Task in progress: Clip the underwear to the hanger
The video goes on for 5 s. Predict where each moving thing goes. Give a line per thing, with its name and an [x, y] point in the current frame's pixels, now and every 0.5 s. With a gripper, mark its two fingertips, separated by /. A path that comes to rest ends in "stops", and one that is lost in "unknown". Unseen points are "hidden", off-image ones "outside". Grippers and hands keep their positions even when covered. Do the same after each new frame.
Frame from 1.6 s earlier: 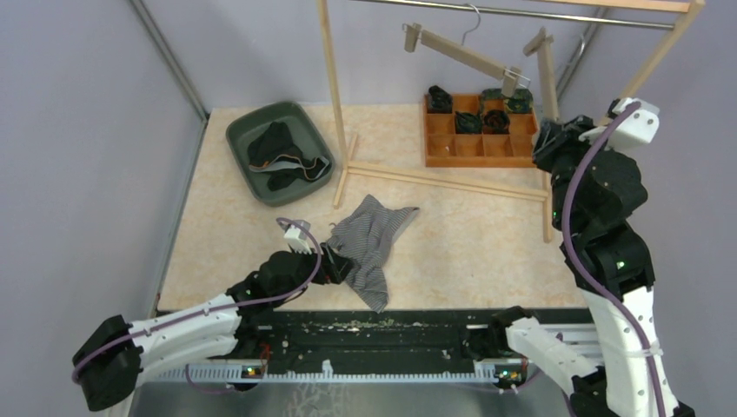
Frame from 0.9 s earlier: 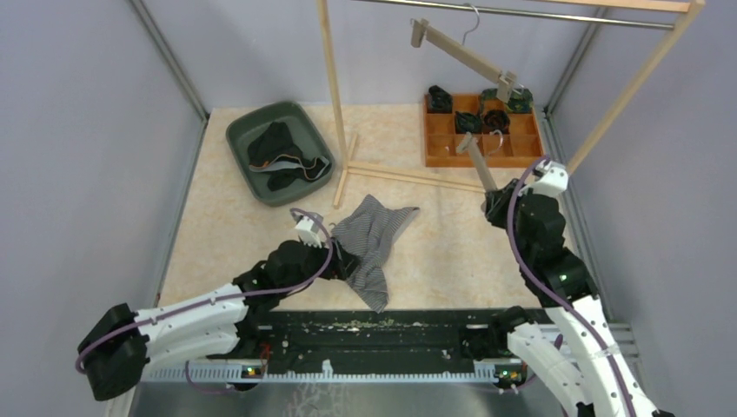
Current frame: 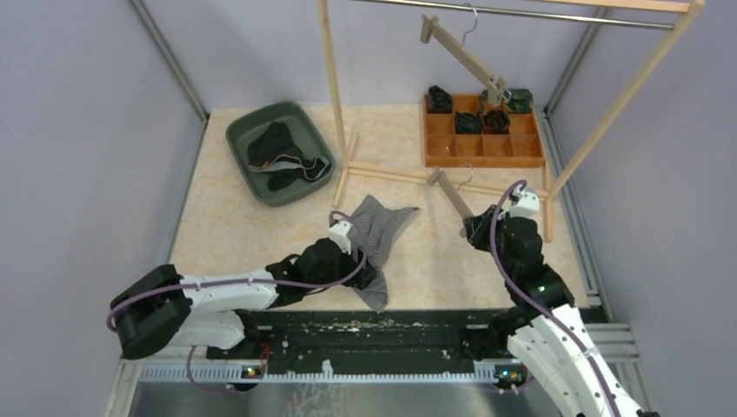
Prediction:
grey striped underwear: [368, 245] [370, 245] [370, 246] [368, 248] [370, 253] [376, 257] stops
beige clip hanger: [453, 199] [453, 201] [451, 199] [437, 187] [416, 181] [409, 182] [410, 182] [435, 185] [451, 188] stops
robot's left gripper: [359, 265]/[378, 272] [368, 263]/[379, 268] [374, 264]/[374, 264] [368, 247]/[368, 247] [378, 242]/[378, 242] [384, 240]/[384, 240] [394, 236]/[394, 236] [403, 225]/[408, 222] [392, 231]/[400, 231] [393, 235]/[415, 244] [382, 241]/[401, 253]
robot's right gripper: [468, 219]/[473, 220] [469, 220]/[473, 221] [469, 222]/[473, 223] [453, 212]/[456, 213] [434, 208]/[437, 209] [430, 212]/[432, 213] [431, 214]/[434, 215] [459, 214]/[463, 215] [462, 219]/[466, 220] stops

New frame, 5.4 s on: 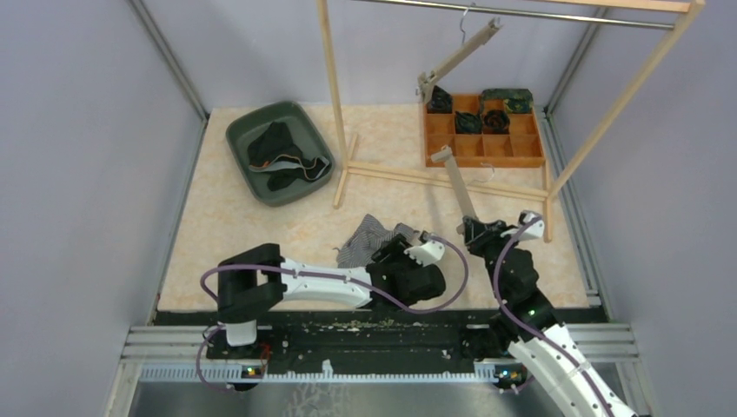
grey striped underwear: [378, 253] [378, 253] [377, 253] [374, 248] [369, 234] [368, 229] [375, 236] [375, 239] stops
beige clip hanger: [457, 187] [472, 184] [478, 185] [478, 186] [477, 187] [477, 187] [477, 187] [475, 186] stops
robot's left gripper: [386, 243]/[402, 255] [395, 247]/[405, 256] [401, 250]/[401, 250] [383, 225]/[383, 225] [357, 183]/[357, 183] [369, 220]/[369, 220] [377, 251]/[377, 251] [365, 269]/[365, 269] [350, 260]/[363, 263] [373, 259]/[389, 268] [380, 256]/[394, 267]
robot's right gripper: [468, 218]/[471, 219] [482, 216]/[486, 218] [485, 218]/[489, 220] [485, 218]/[489, 220] [483, 219]/[487, 220] stops

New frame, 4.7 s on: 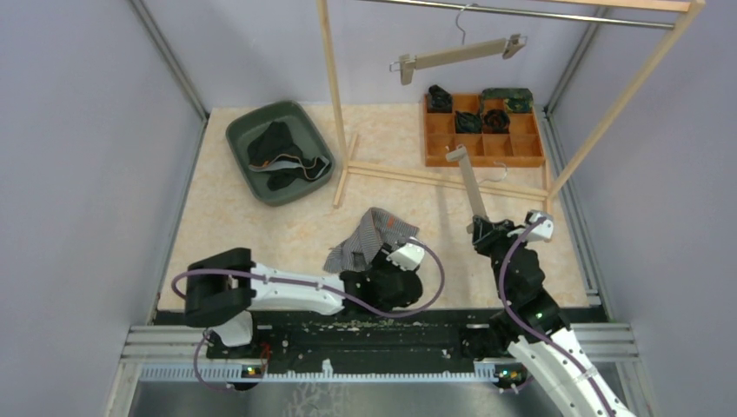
robot's left gripper: [385, 256]/[399, 265] [374, 255]/[390, 268] [370, 254]/[384, 268] [368, 252]/[382, 264] [371, 253]/[384, 266] [371, 250]/[386, 262] [367, 245]/[382, 256] [361, 250]/[375, 261] [360, 256]/[372, 267] [360, 257]/[369, 265] [361, 257]/[366, 263]

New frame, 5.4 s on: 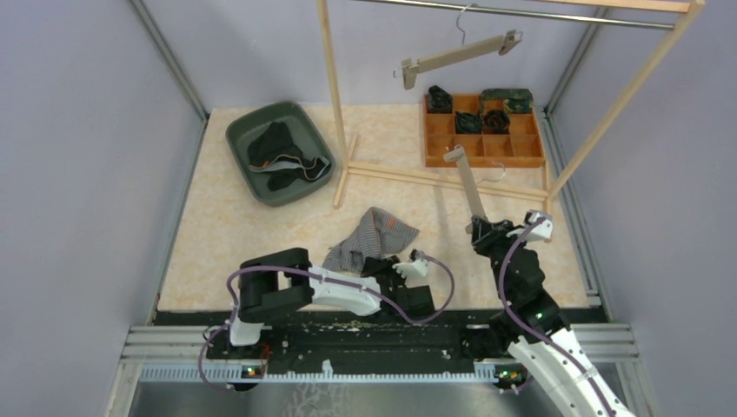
beige clip hanger: [470, 185] [452, 189] [418, 198] [406, 193] [408, 192] [414, 192] [435, 194] [442, 197] [448, 195] [452, 194] [459, 191]
robot's left gripper: [368, 258]/[369, 258] [370, 252]/[370, 252] [372, 256]/[372, 256] [351, 262]/[351, 262] [349, 262]/[358, 265] [347, 256]/[367, 263] [351, 242]/[376, 249] [345, 243]/[370, 250] [348, 261]/[372, 269] [358, 263]/[363, 265] [378, 233]/[378, 233]
robot's right gripper: [477, 217]/[481, 219] [462, 217]/[466, 218] [433, 221]/[436, 223] [424, 217]/[426, 218] [423, 216]/[426, 217] [431, 218]/[434, 219] [449, 220]/[453, 221] [454, 222]/[457, 224] [460, 220]/[463, 222] [463, 220]/[467, 221] [469, 218]/[473, 219]

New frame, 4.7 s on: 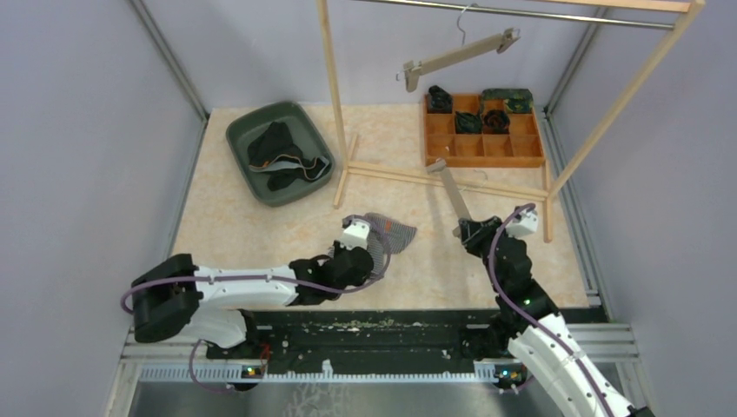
grey striped underwear: [373, 243] [388, 229] [376, 220] [326, 190] [355, 219] [356, 222] [356, 222] [356, 222] [355, 234] [355, 257] [357, 261]
beige clip hanger: [453, 194] [465, 189] [471, 188] [471, 188] [477, 191] stops
robot's left gripper: [362, 258]/[362, 258] [387, 199]/[387, 199] [373, 178]/[373, 178] [351, 144]/[351, 144] [387, 280]/[389, 281] [393, 264]/[405, 275] [389, 277]/[402, 289] [377, 277]/[387, 285] [375, 273]/[375, 273] [383, 259]/[383, 259] [343, 258]/[365, 260]
robot's right gripper: [464, 221]/[468, 222] [475, 216]/[478, 217] [480, 217]/[484, 219] [480, 217]/[484, 219] [485, 220]/[489, 222] stops

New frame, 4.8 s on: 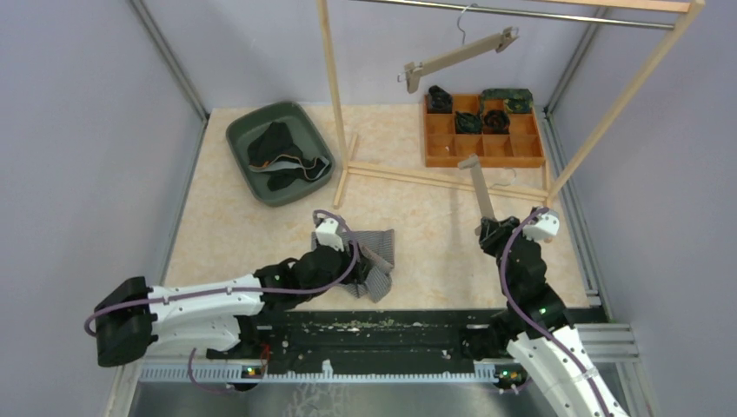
grey striped underwear: [357, 260] [357, 261] [357, 262] [357, 263] [357, 263] [357, 263] [357, 260] [361, 252] [351, 210] [361, 213] [367, 218]
beige clip hanger: [480, 192] [479, 192] [479, 192] [478, 191] [478, 191] [478, 191] [454, 189] [431, 192] [442, 193] stops
robot's left gripper: [353, 259]/[373, 262] [334, 248]/[358, 251] [322, 242]/[347, 243] [329, 244]/[352, 244] [330, 244]/[350, 244] [340, 248]/[340, 248] [350, 234]/[350, 234] [378, 220]/[378, 220] [361, 159]/[361, 159] [384, 241]/[384, 241] [388, 265]/[388, 265]
robot's right gripper: [487, 219]/[491, 221] [486, 219]/[490, 221] [485, 219]/[489, 221] [485, 219]/[489, 221] [485, 219]/[489, 221] [484, 219]/[489, 221] [467, 215]/[471, 217] [447, 218]/[450, 219] [457, 220]/[460, 222] stops

